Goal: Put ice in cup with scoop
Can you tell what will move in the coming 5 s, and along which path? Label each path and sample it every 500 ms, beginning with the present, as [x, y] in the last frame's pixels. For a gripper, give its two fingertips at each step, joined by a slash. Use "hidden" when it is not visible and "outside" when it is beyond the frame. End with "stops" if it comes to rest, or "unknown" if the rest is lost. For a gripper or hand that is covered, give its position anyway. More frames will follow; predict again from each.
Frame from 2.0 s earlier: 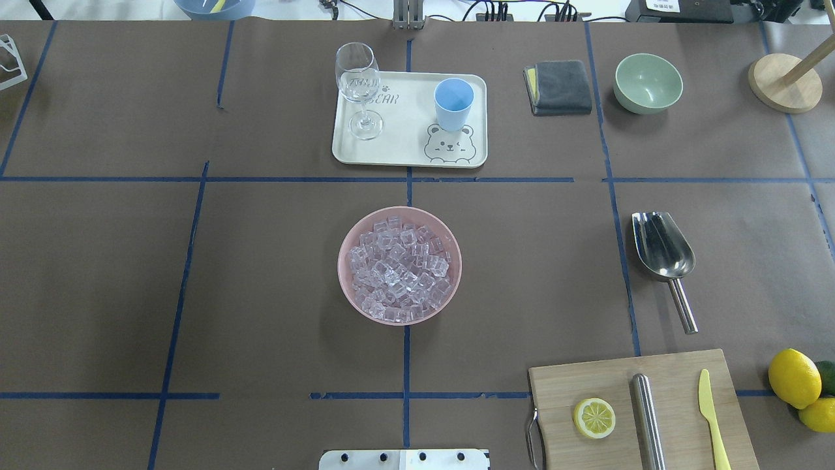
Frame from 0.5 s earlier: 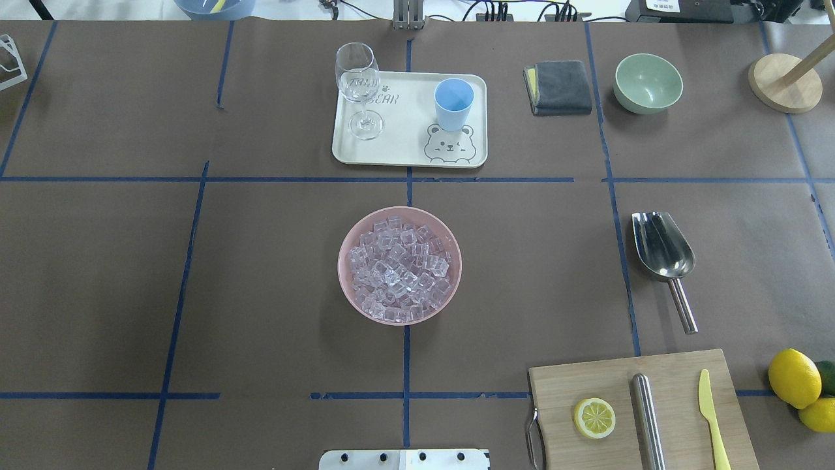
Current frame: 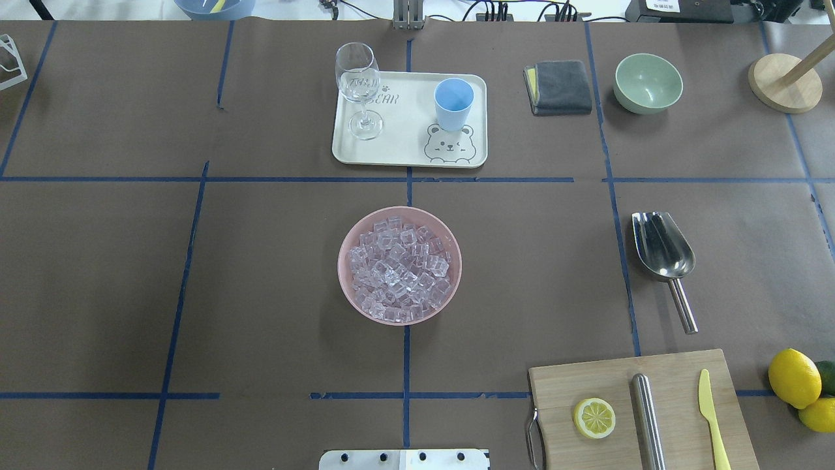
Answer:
robot's left gripper: outside outside outside outside outside [17, 127]/[36, 162] [134, 159]/[136, 203] [231, 171]/[232, 219] [252, 176]/[253, 223] [268, 183]/[268, 230] [270, 185]/[270, 232]
robot's right gripper: outside outside outside outside [819, 163]/outside [766, 186]/[813, 184] [728, 232]/[775, 228] [690, 270]/[739, 267] [659, 291]/[708, 287] [649, 300]/[697, 297] [651, 301]/[696, 300]

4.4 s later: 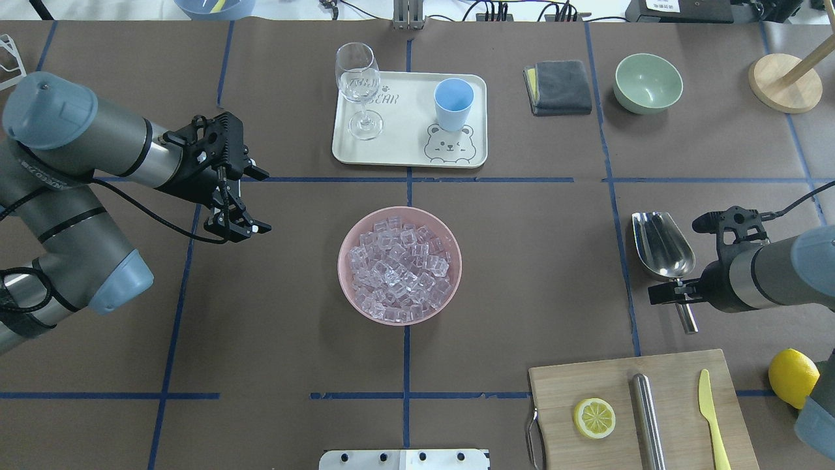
metal scoop: [665, 261] [665, 261] [665, 261] [665, 261] [661, 258] [656, 256] [657, 245] [637, 233] [581, 225] [525, 227] [507, 239]
robot's left gripper: [265, 182]/[266, 229] [270, 184]/[270, 232] [271, 185]/[271, 232] [270, 186]/[270, 234] [268, 188]/[268, 235] [269, 188]/[268, 235] [285, 209]/[284, 255] [312, 229]/[310, 275] [325, 241]/[323, 287] stops
robot's right gripper: [652, 298]/[700, 295] [648, 303]/[694, 301] [653, 303]/[695, 301] [653, 307]/[689, 305] [659, 306]/[678, 304] [664, 305]/[675, 304] [664, 295]/[675, 293] [665, 284]/[675, 280] [602, 271]/[612, 266] [551, 274]/[561, 266] [553, 277]/[561, 266]

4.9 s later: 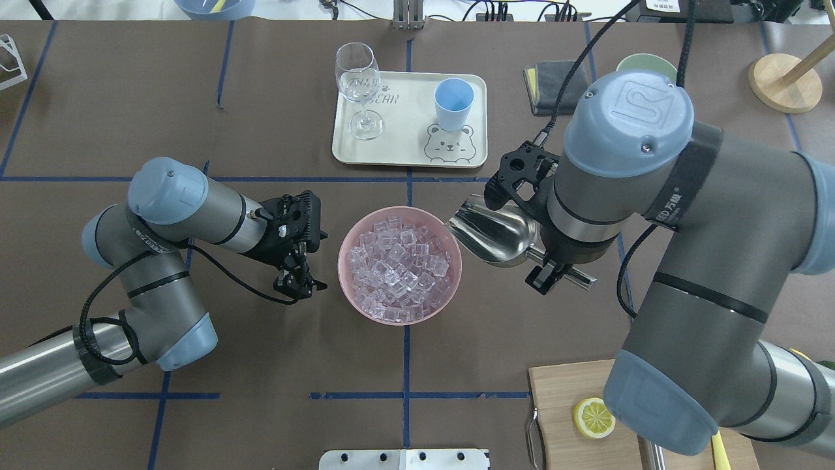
metal scoop: [509, 239] [501, 237] [492, 235] [484, 232] [470, 236] [461, 244] [456, 253] [451, 259] [446, 263] [452, 265] [460, 268]
robot's right gripper: [550, 278]/[559, 267] [555, 265]/[561, 251] [542, 245]/[547, 231] [520, 239]/[524, 225] [509, 242]/[511, 227] [504, 249]/[506, 234] [500, 266]/[502, 252] [495, 274]/[499, 261] [484, 281]/[488, 268] [488, 282]/[492, 270] [504, 288]/[507, 276]

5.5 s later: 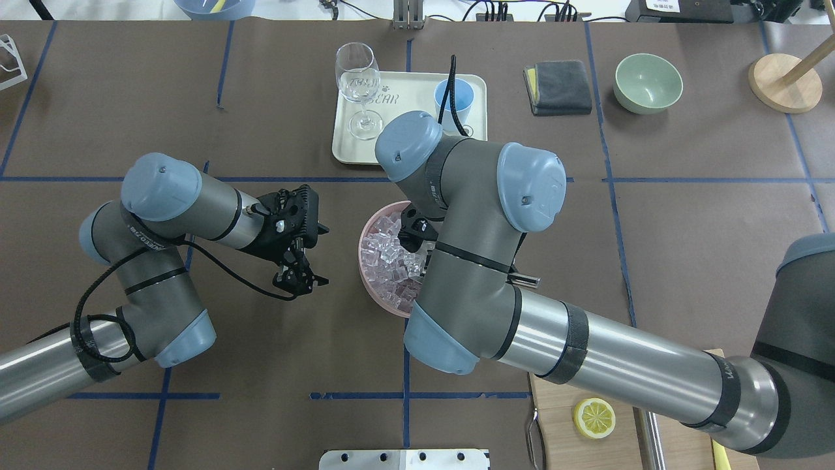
metal scoop: [465, 270] [459, 271] [465, 272] [469, 273] [459, 271] [449, 270] [445, 269] [440, 265] [439, 259] [469, 218] [480, 170]
pink bowl of ice: [419, 260] [417, 260] [420, 259] [424, 257] [423, 257] [418, 258] [414, 259] [407, 261] [399, 262] stops
clear ice cubes: [411, 264] [408, 264] [412, 264] [417, 264] [420, 264] [423, 263] [423, 263] [420, 259] [421, 253] [451, 212] [458, 158]
robot's left gripper: [324, 237]/[322, 283] [323, 236]/[321, 282] [322, 232]/[320, 278] [322, 231]/[320, 278] [321, 231]/[319, 278] [319, 228]/[318, 274] [319, 227]/[318, 274] stops
robot's right gripper: [509, 289]/[512, 278] [504, 290]/[507, 279] [506, 288]/[510, 277] [509, 291]/[513, 280] [501, 292]/[505, 282] [495, 295]/[499, 284] [496, 296]/[500, 285] [492, 294]/[497, 283] [492, 294]/[497, 283] [519, 264]/[525, 254] [549, 215]/[557, 206]

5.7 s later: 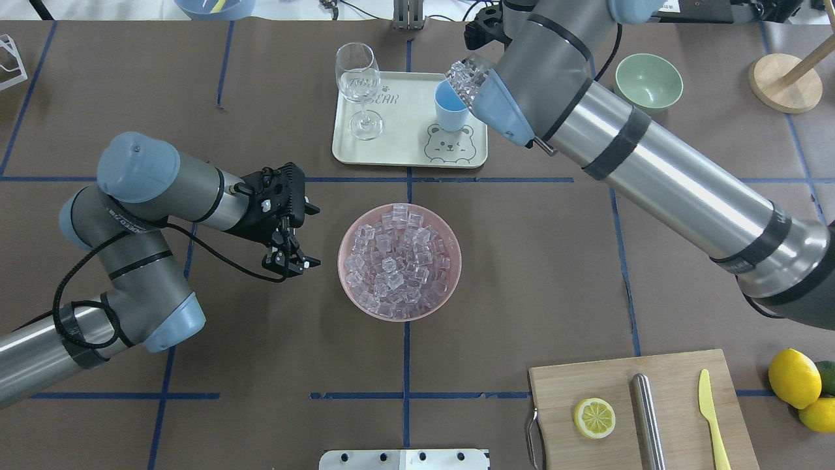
metal scoop: [496, 99] [491, 89] hidden hidden hidden hidden [511, 82] [512, 82] [514, 81] [515, 78] [518, 75]
robot's right gripper: [527, 148]/[537, 141] [525, 132]/[534, 125] [528, 126]/[536, 119] [537, 119]/[545, 110] [548, 111]/[555, 103] [553, 106]/[559, 96] [550, 102]/[557, 92] [555, 94]/[560, 84] [554, 93]/[559, 82] [559, 90]/[563, 79] [563, 85]/[566, 74]

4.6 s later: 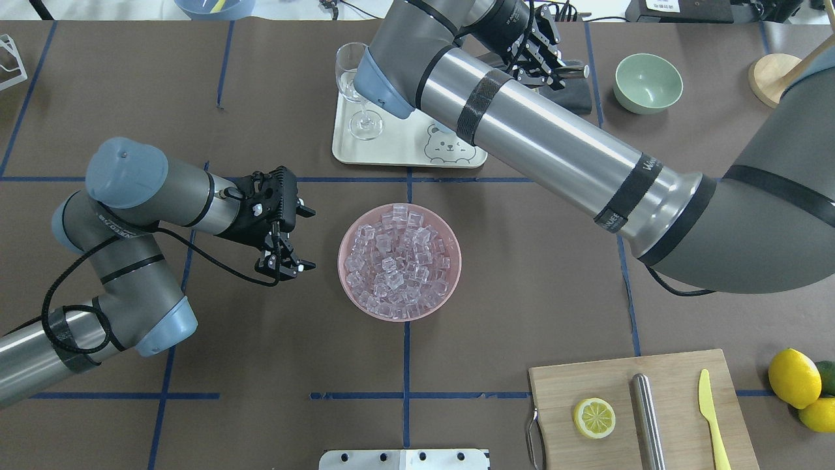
metal scoop: [515, 77] [519, 74] [527, 70] [571, 76] [612, 88] [642, 129] [672, 169] [690, 203] [685, 224] [680, 238] [677, 244]
robot's right gripper: [561, 88]/[564, 77] [565, 82]/[568, 71] [572, 74]/[573, 63] [602, 77]/[606, 66] [657, 114]/[663, 104] [720, 184]/[729, 175] [718, 234]/[729, 227] [697, 261]/[709, 259] [676, 279]/[688, 280] [672, 293]/[686, 294] [669, 295]/[688, 297]

